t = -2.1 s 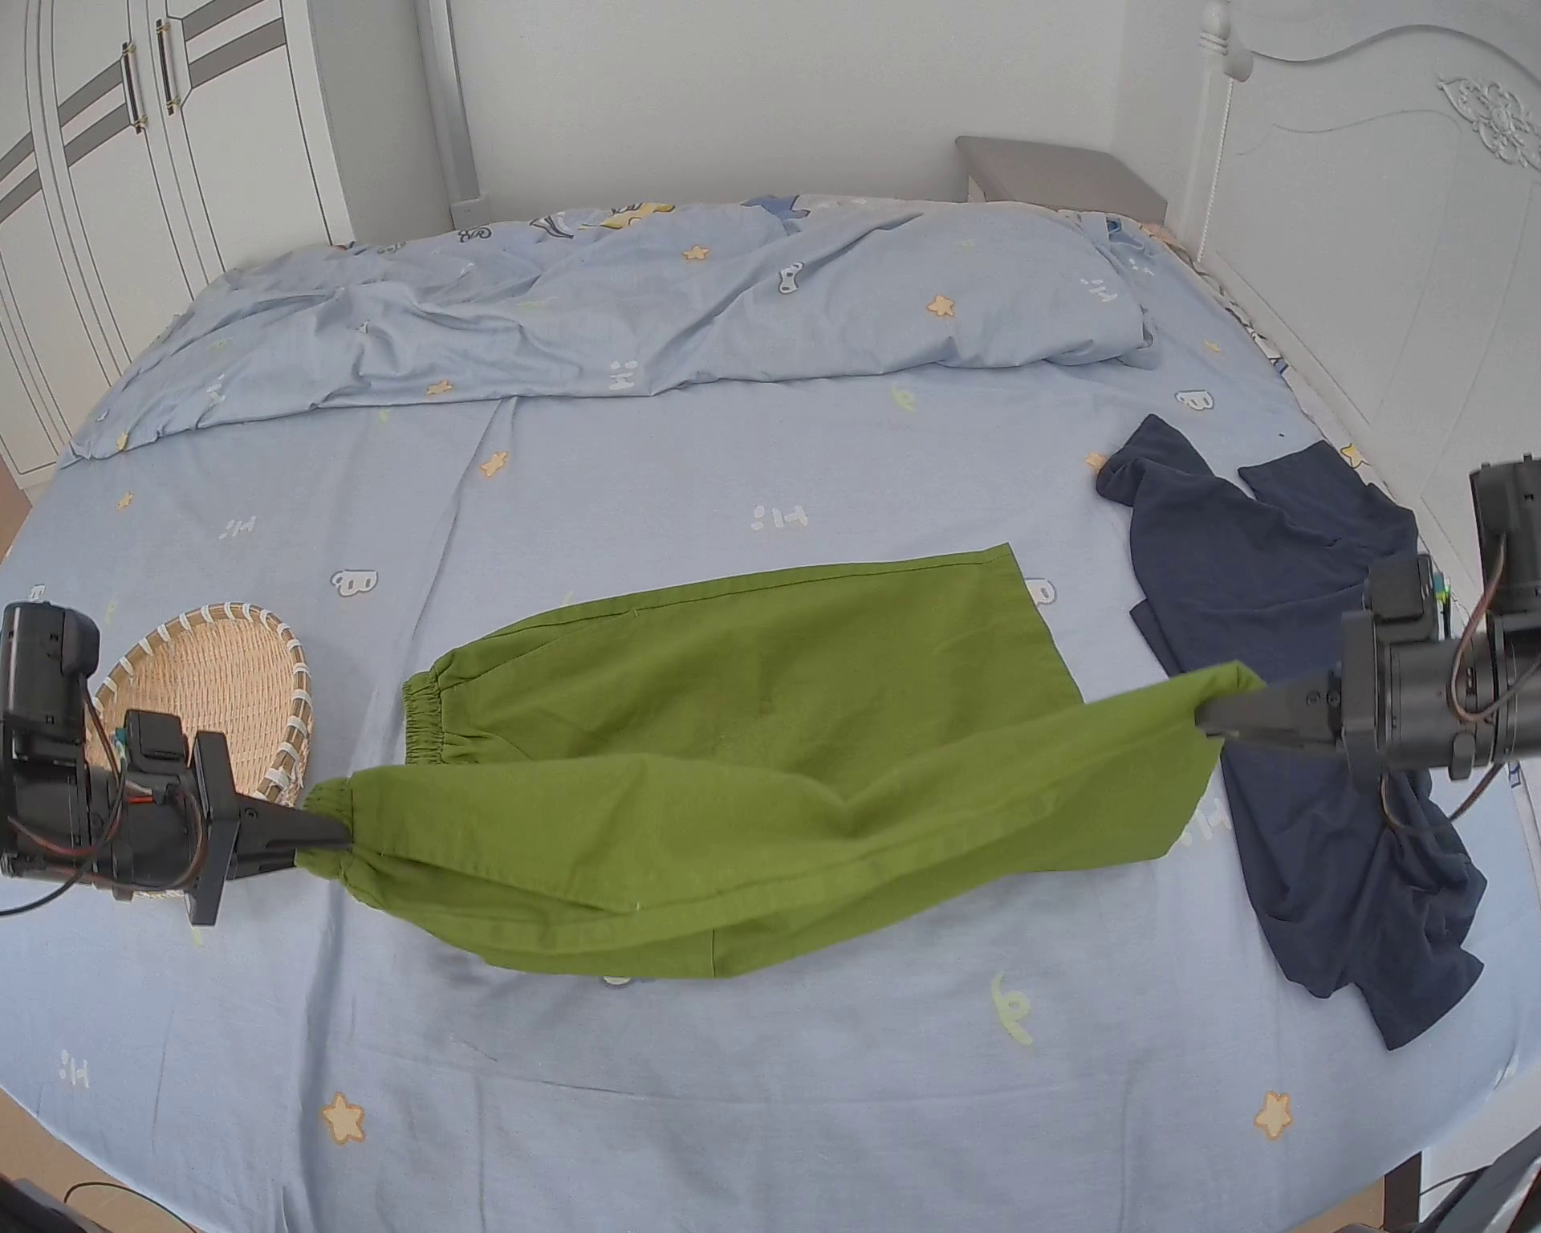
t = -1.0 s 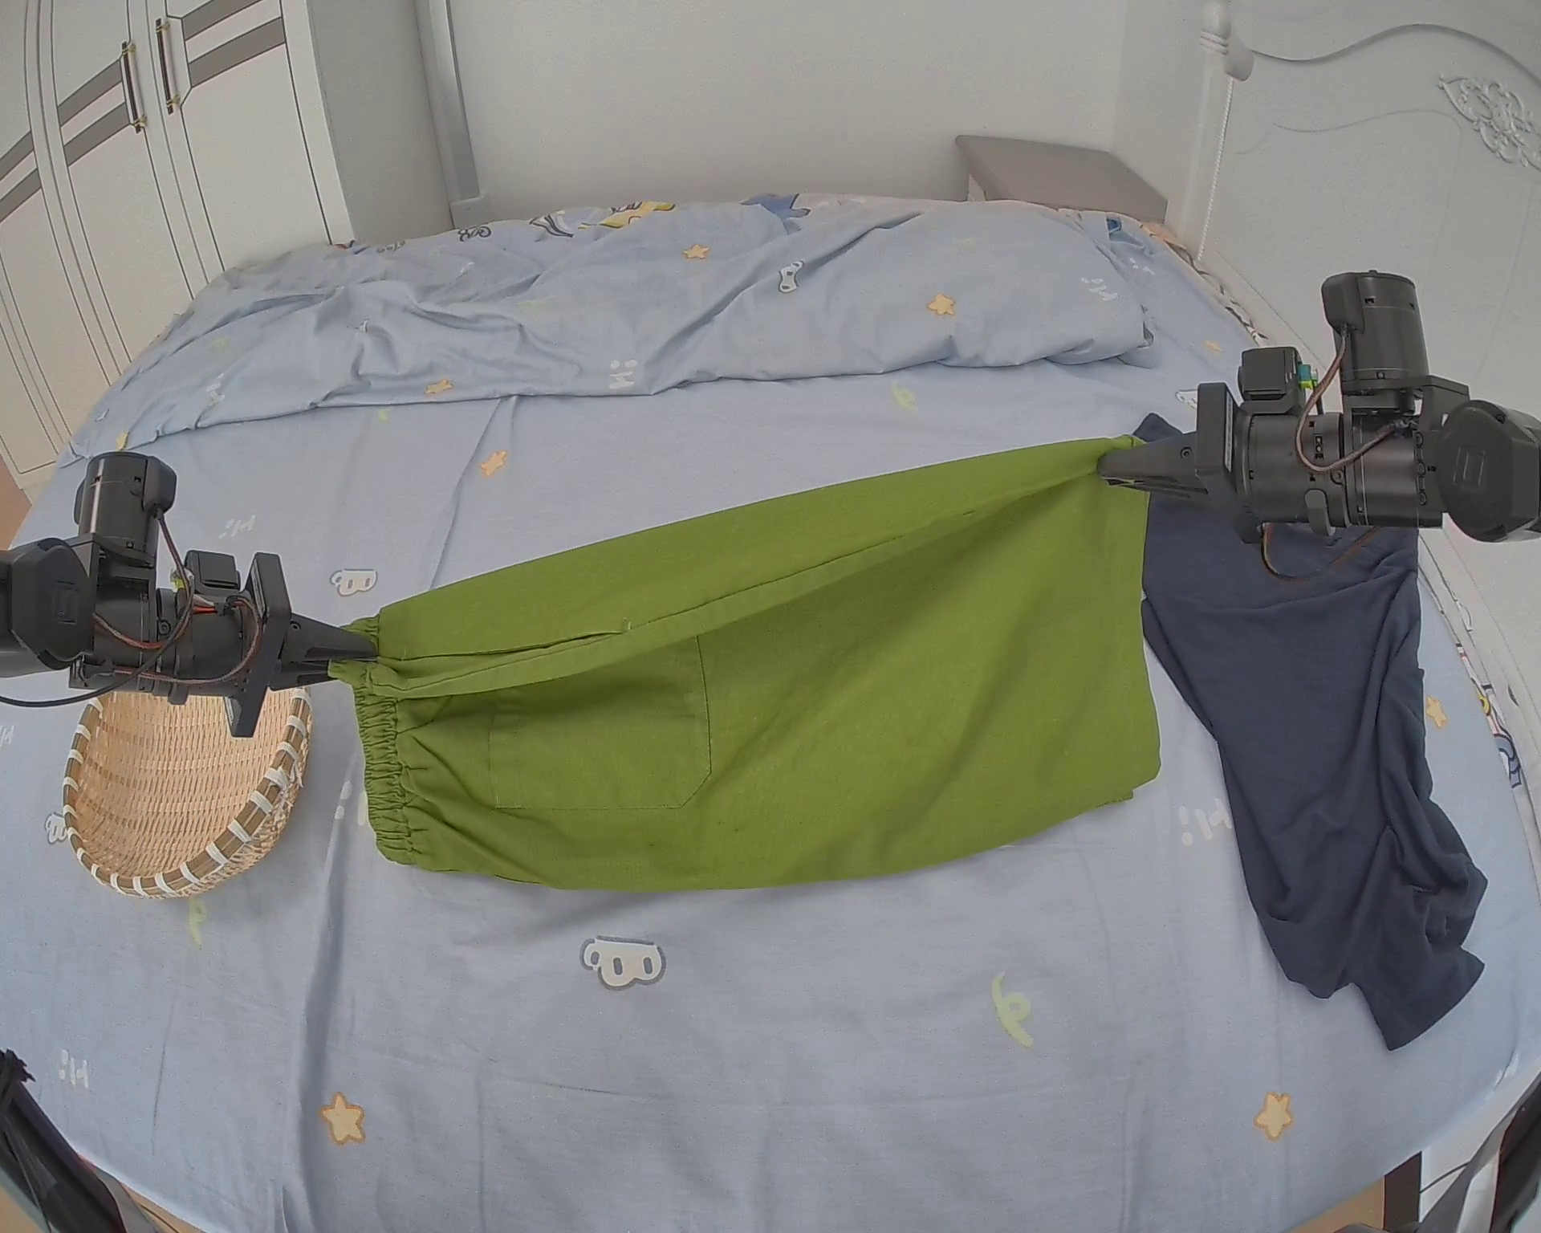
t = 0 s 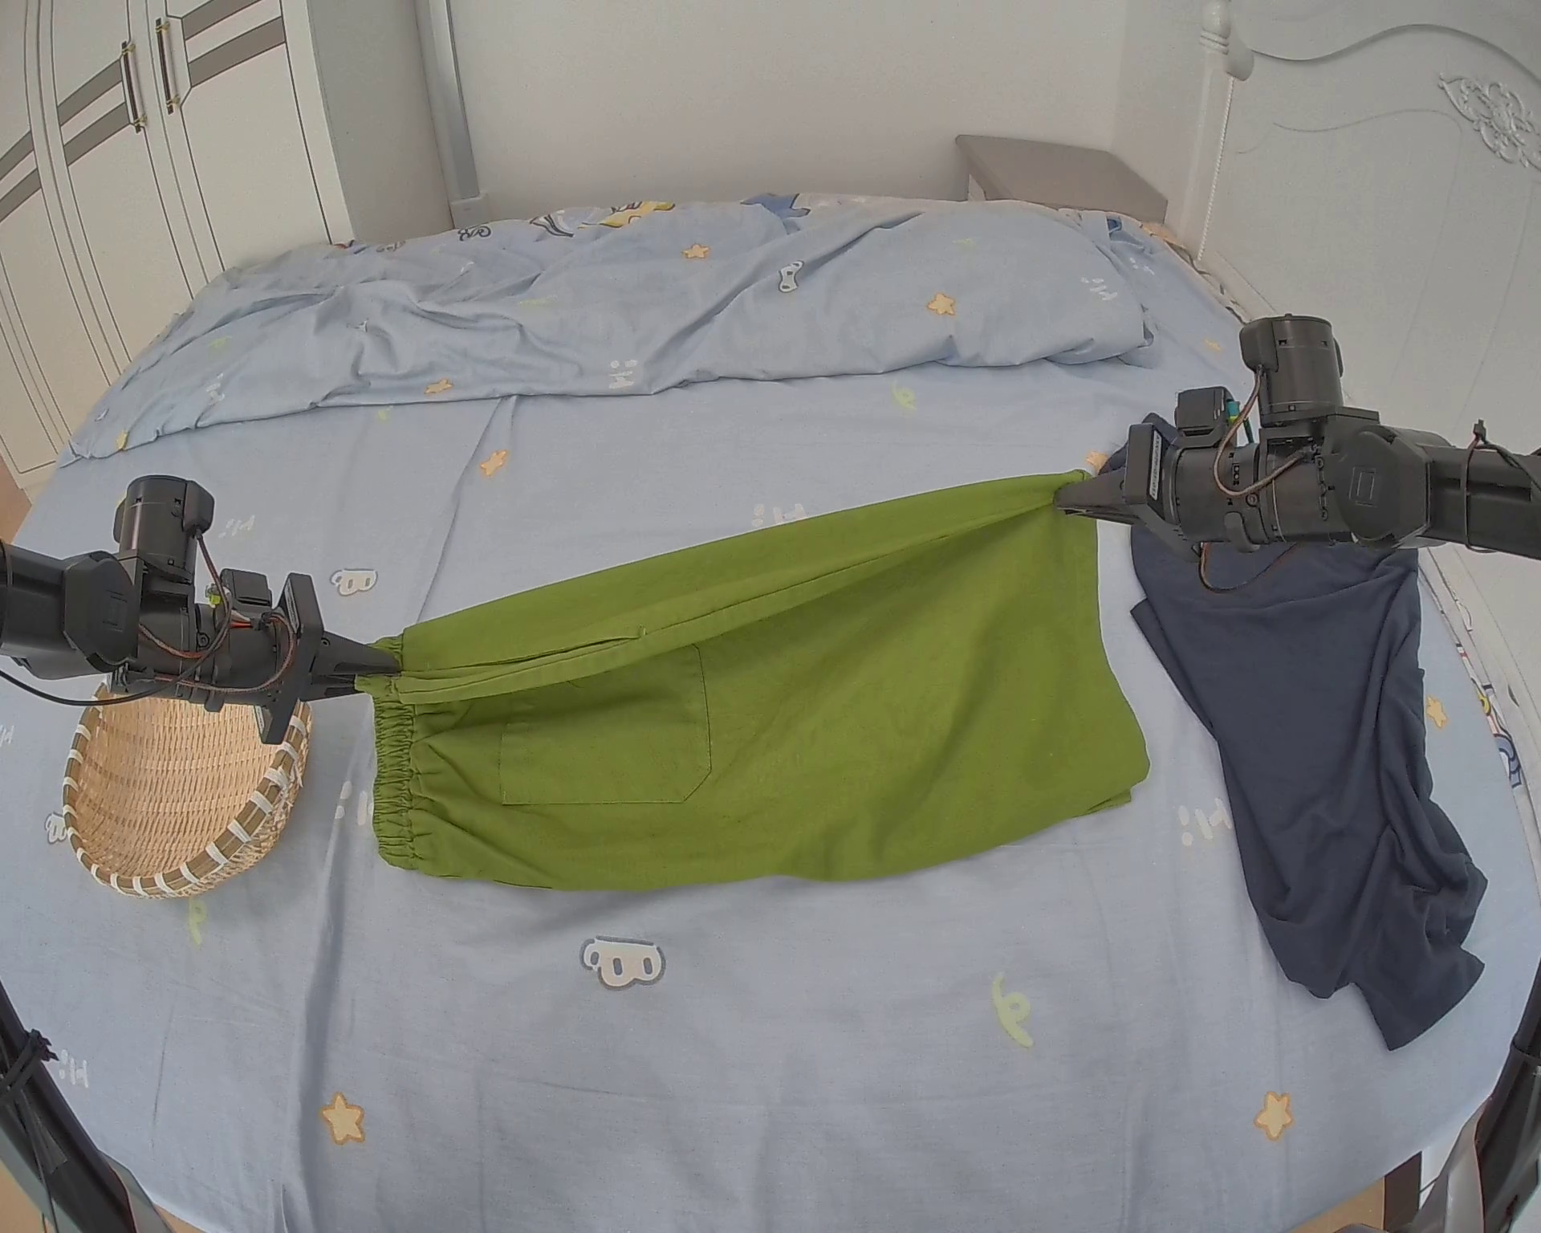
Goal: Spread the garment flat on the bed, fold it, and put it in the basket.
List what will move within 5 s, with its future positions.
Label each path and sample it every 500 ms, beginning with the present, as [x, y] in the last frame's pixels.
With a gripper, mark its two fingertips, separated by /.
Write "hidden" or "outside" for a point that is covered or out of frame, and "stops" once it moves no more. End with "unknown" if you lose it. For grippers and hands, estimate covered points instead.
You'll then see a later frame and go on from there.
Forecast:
robot's left gripper: [381, 670]/[385, 661] [392, 679]/[397, 670] [390, 693]/[408, 658] [404, 701]/[449, 607] [432, 652]/[475, 554] [444, 596]/[479, 503] [419, 646]/[456, 546] [390, 746]/[433, 672] [393, 773]/[440, 707] [410, 789]/[458, 728] [434, 777]/[471, 729]
robot's right gripper: [1061, 503]/[1068, 508] [1051, 533]/[1057, 537] [1031, 542]/[1058, 558] [1012, 580]/[1079, 617] [1062, 596]/[1120, 647] [1148, 507]/[1195, 571] [1155, 495]/[1201, 560] [1139, 510]/[1187, 573] [1129, 516]/[1178, 579] stops

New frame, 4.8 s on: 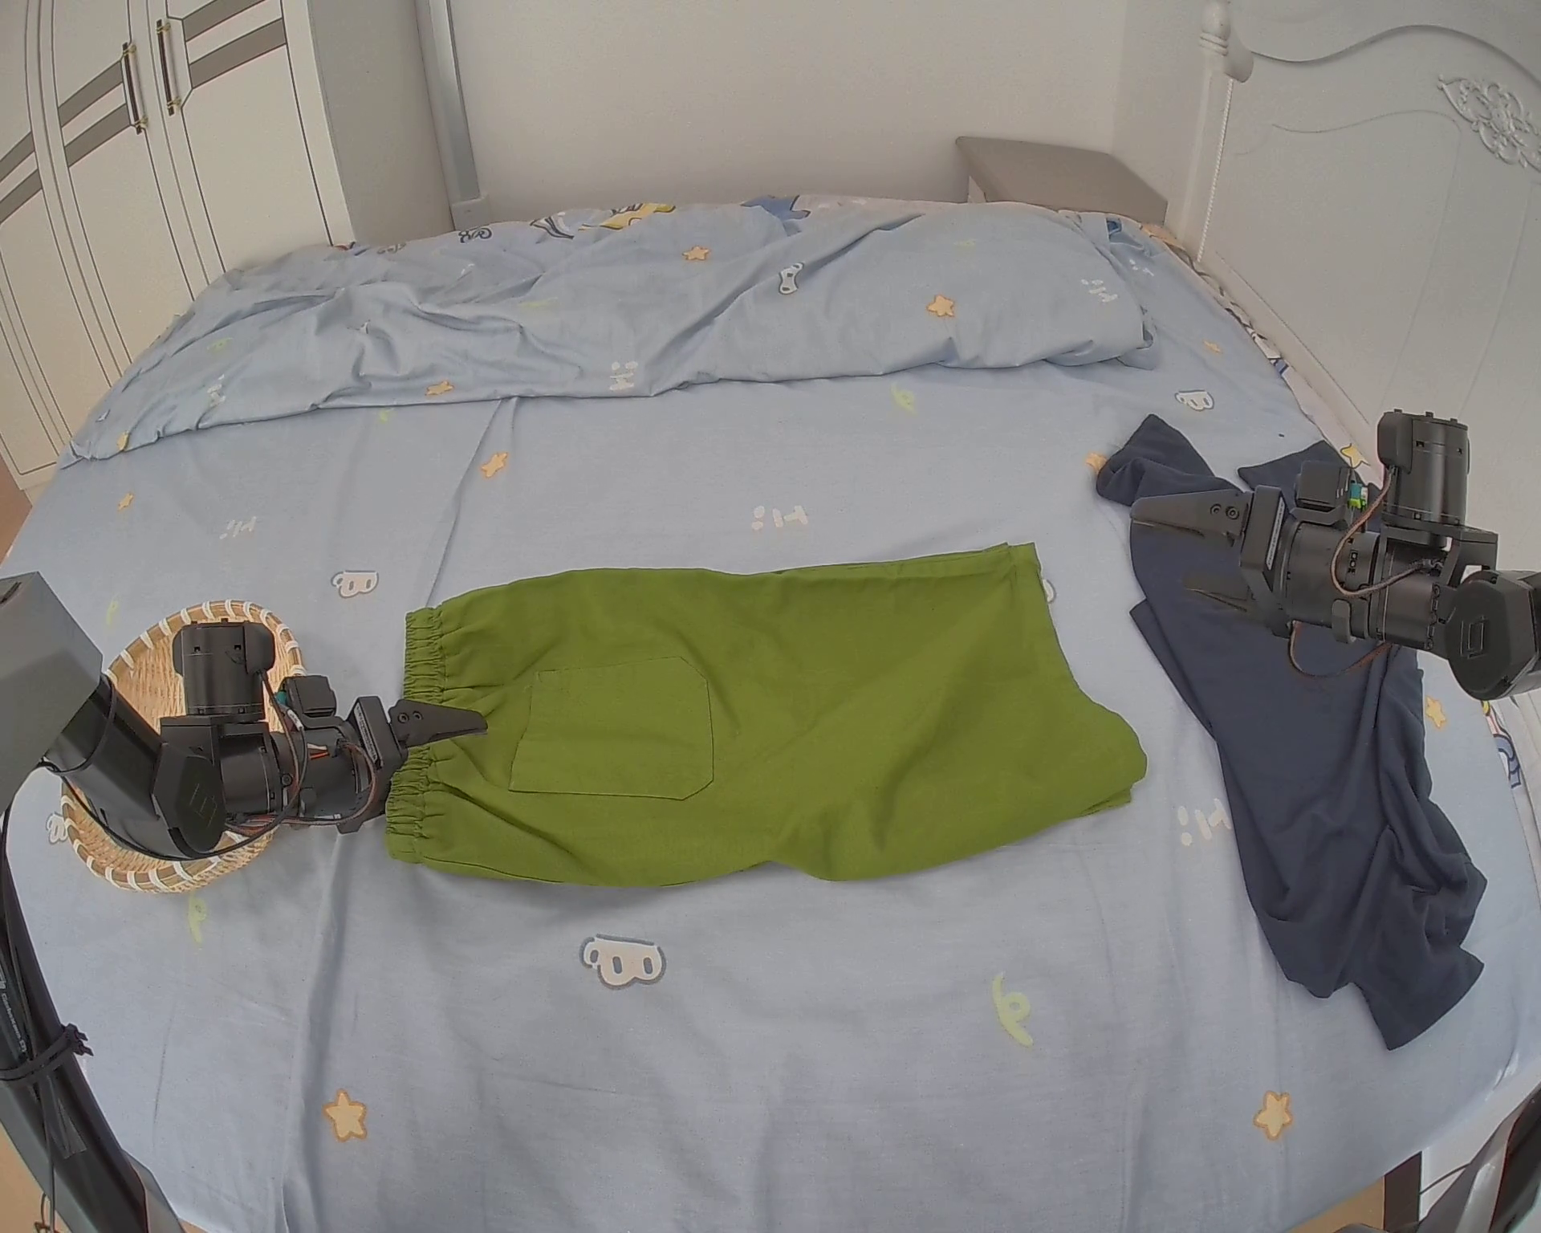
green shorts: [761, 720] [756, 718] [744, 710] [739, 710] [739, 710] [741, 717] [748, 748] [747, 817] [741, 909] [734, 1002] [690, 1009]
robot's left gripper: [428, 785]/[477, 725] [448, 744]/[455, 733] [434, 723]/[441, 711] [430, 718]/[436, 706] [430, 716]/[436, 704] [430, 717]/[437, 705] [426, 755]/[433, 742] [382, 844]/[390, 834] [358, 982]/[367, 975] [349, 1000]/[358, 993] [301, 983]/[311, 978]
robot's right gripper: [1128, 518]/[1176, 580] [1104, 586]/[1160, 644] [1070, 654]/[1134, 687] [1035, 707]/[1095, 743] [1000, 738]/[1059, 779] [1057, 751]/[1061, 755] [1085, 755]/[1090, 760] [1107, 890]/[1111, 894] [1108, 1054]/[1112, 1054] [1093, 1068]/[1132, 1068] [1119, 994]/[1168, 995]

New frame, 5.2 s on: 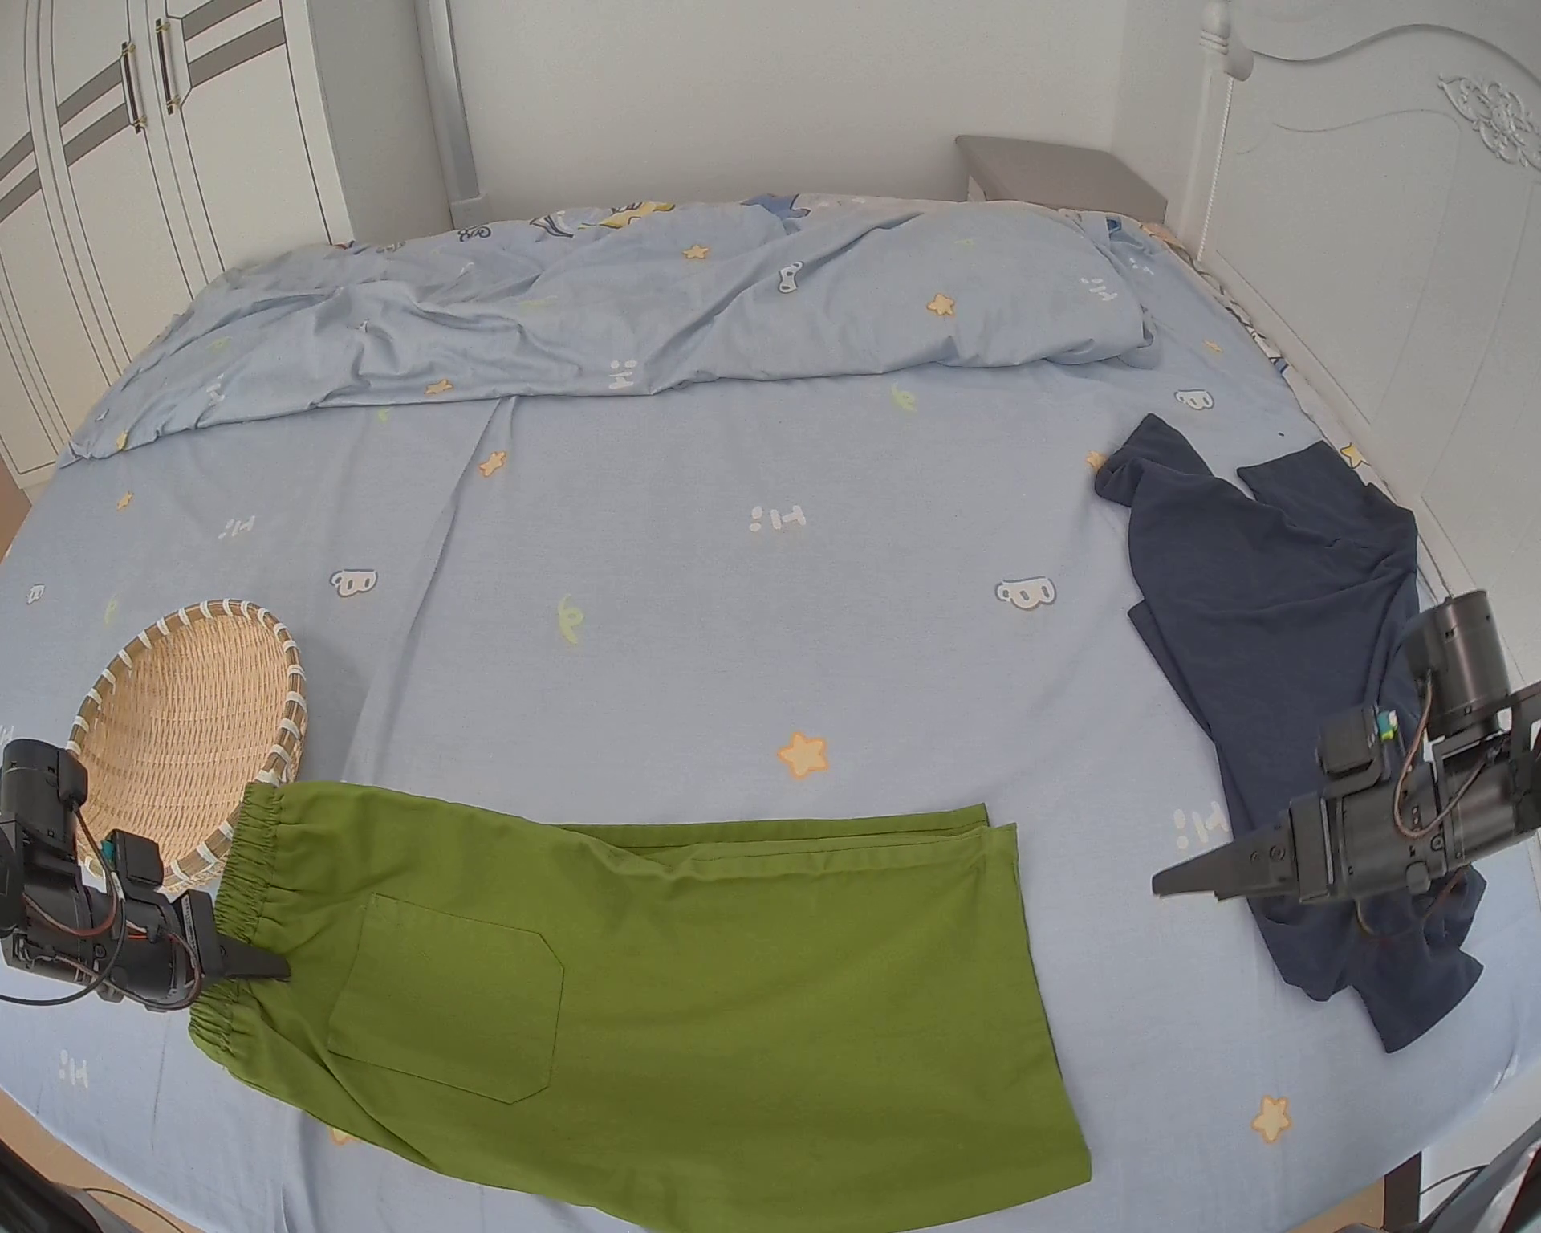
green shorts: [672, 1011] [628, 1004] [636, 995] [687, 991] [763, 994] [798, 1003] [808, 1013] [814, 1019] [814, 1019] [804, 1010] [780, 990]
robot's left gripper: [267, 964]/[277, 958] [227, 926]/[239, 920] [303, 916]/[319, 918] [466, 896]/[488, 902] [707, 956]/[737, 962] [798, 983]/[843, 991] [892, 962]/[1082, 960] [678, 975]/[792, 941] [557, 998]/[630, 978] [663, 1036]/[740, 1020] [720, 1042]/[728, 1039]
robot's right gripper: [1150, 891]/[1208, 892] [1185, 809]/[1241, 814] [1204, 799]/[1257, 803] [1206, 799]/[1259, 803] [1203, 805]/[1257, 808] [1200, 811]/[1253, 813] [1199, 812]/[1253, 814] [1201, 812]/[1253, 813] stops

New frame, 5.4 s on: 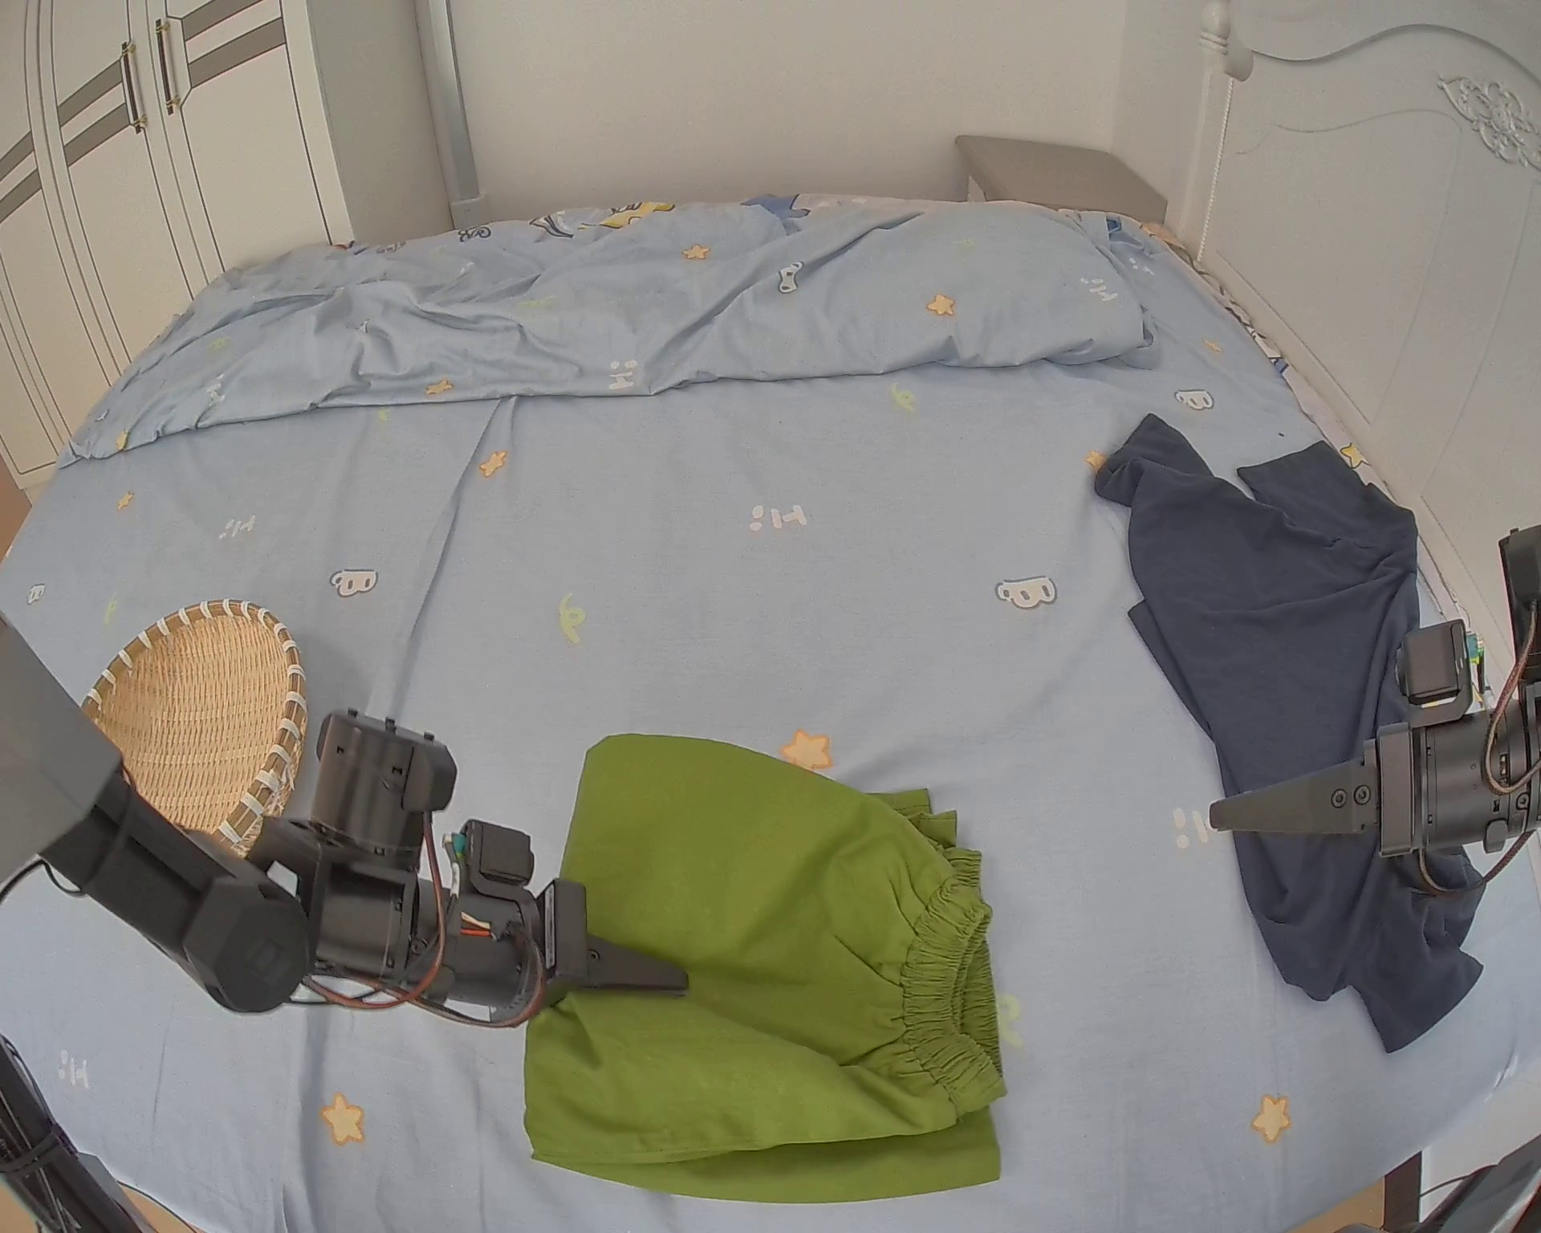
green shorts: [761, 973] [600, 881] [570, 862] [586, 878] [546, 784] [491, 663] [432, 645] [380, 756] stops
robot's left gripper: [666, 973]/[674, 968] [535, 861]/[543, 855] [513, 803]/[521, 796] [533, 828]/[542, 823] [590, 854]/[600, 854] [525, 686]/[534, 687] [330, 560]/[337, 558] [298, 763]/[305, 759] [321, 817]/[335, 808] [253, 831]/[327, 774] [128, 774]/[212, 720]
robot's right gripper: [1209, 819]/[1257, 812] [1207, 822]/[1256, 815] [1205, 823]/[1255, 816] [1205, 822]/[1255, 816] [1208, 821]/[1257, 813] [1199, 831]/[1248, 821] [1201, 831]/[1249, 820] [1198, 839]/[1246, 825] [1201, 842]/[1247, 825] [1201, 842]/[1248, 825] [1337, 922]/[1353, 858]

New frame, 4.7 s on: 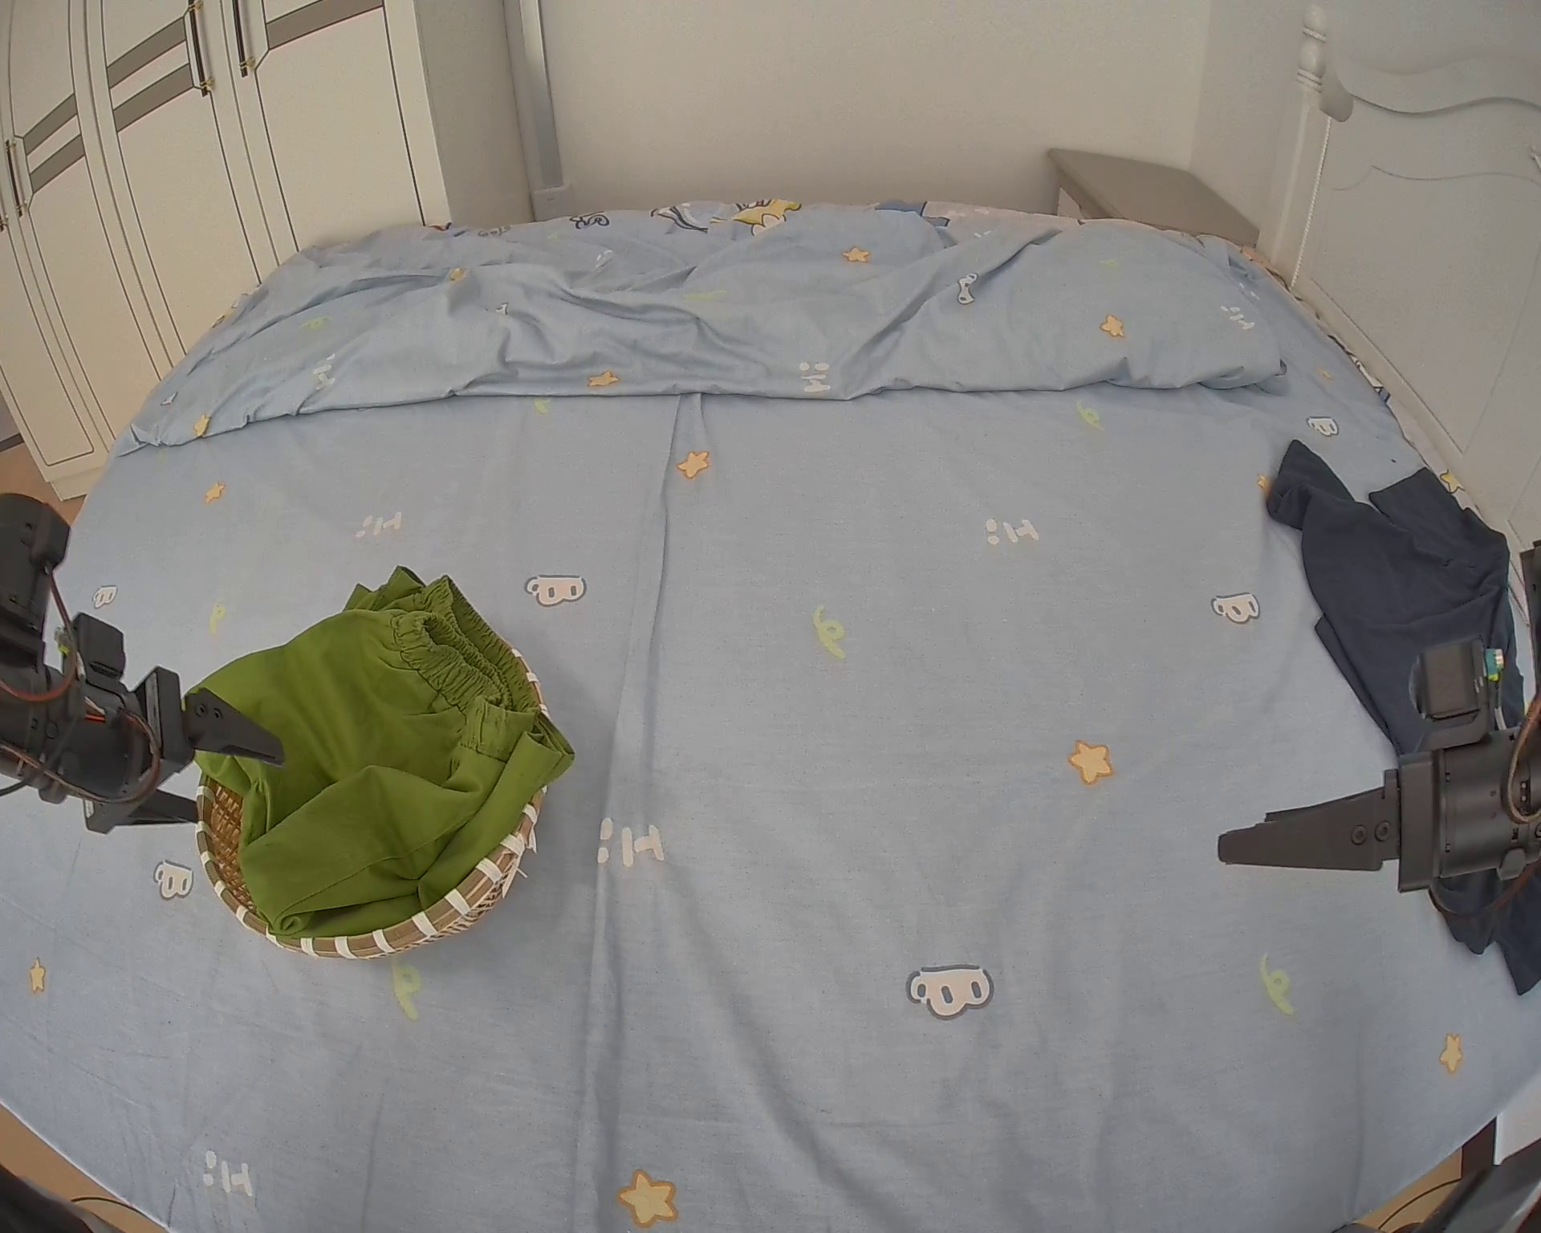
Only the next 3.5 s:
robot's left gripper: [193, 801]/[273, 743] [97, 819]/[178, 779] [97, 1058]/[170, 1102] [63, 1030]/[162, 1084] stops
robot's right gripper: [1217, 851]/[1260, 828] [1428, 1010]/[1431, 906] [1444, 1185]/[1475, 1057] [1457, 1035]/[1516, 985] [1453, 1029]/[1532, 977] [1418, 1087]/[1498, 987] [1473, 1005]/outside [1447, 1036]/[1529, 976]

